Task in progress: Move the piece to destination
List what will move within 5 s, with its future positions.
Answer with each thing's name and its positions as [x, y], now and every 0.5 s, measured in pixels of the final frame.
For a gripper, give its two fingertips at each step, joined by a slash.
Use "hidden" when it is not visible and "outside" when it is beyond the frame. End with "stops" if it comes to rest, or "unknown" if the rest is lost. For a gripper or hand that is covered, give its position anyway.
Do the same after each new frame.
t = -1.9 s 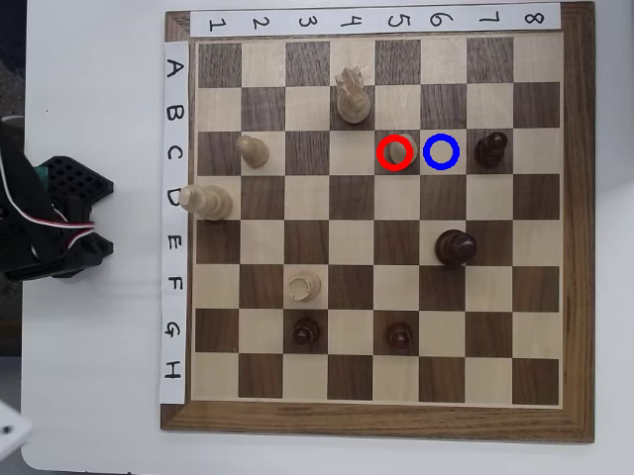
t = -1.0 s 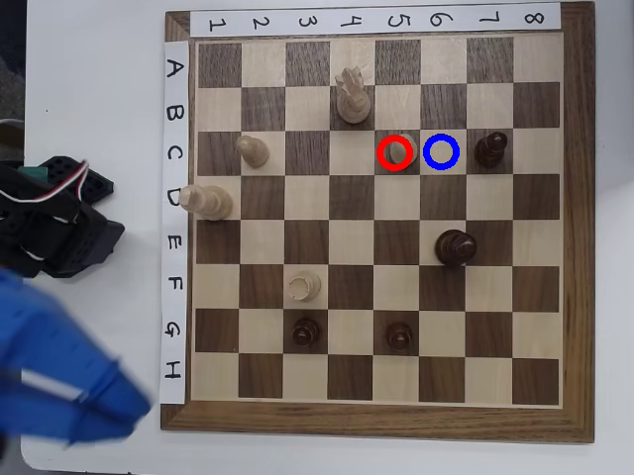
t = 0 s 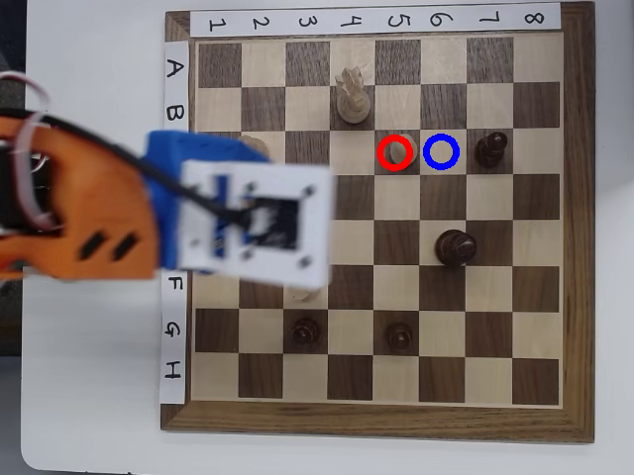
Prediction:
gripper: [323, 198]/[322, 204] [348, 154]/[348, 165] [368, 139]/[369, 160] [388, 116]/[391, 149] [392, 121]/[395, 149] [410, 118]/[412, 143] [405, 122]/[407, 145] [417, 118]/[419, 141] [417, 119]/[418, 139] [414, 121]/[416, 141] [411, 123]/[412, 136]

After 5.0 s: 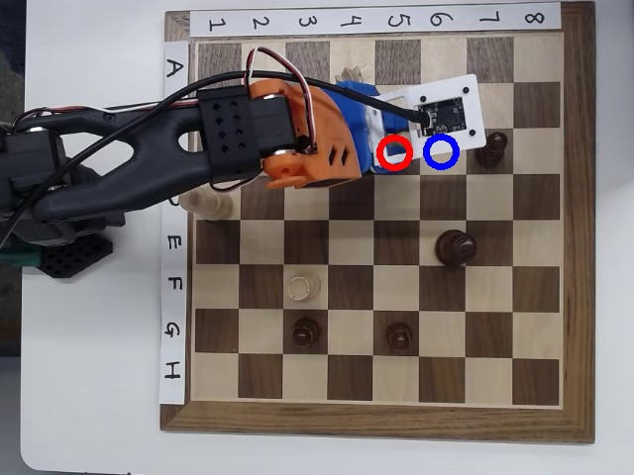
light wooden pawn: [400, 149] [404, 145] [417, 148] [430, 150] [443, 152] stops
gripper: [411, 123]/[412, 136] [415, 123]/[416, 136] [439, 122]/[440, 135] [452, 123]/[453, 136] [455, 130]/[455, 146] [465, 128]/[466, 169] [484, 104]/[487, 161] [404, 146]/[417, 208] [244, 370]/[239, 419] [65, 457]/[59, 469] [47, 409]/[47, 409]

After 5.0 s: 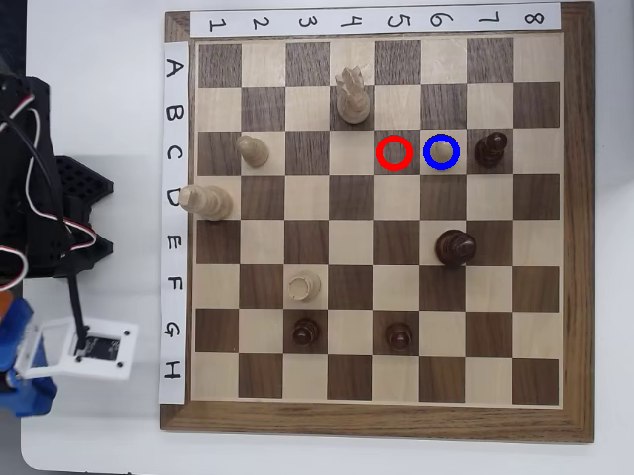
gripper: [47, 409]/[47, 409] [68, 382]/[68, 382] stops

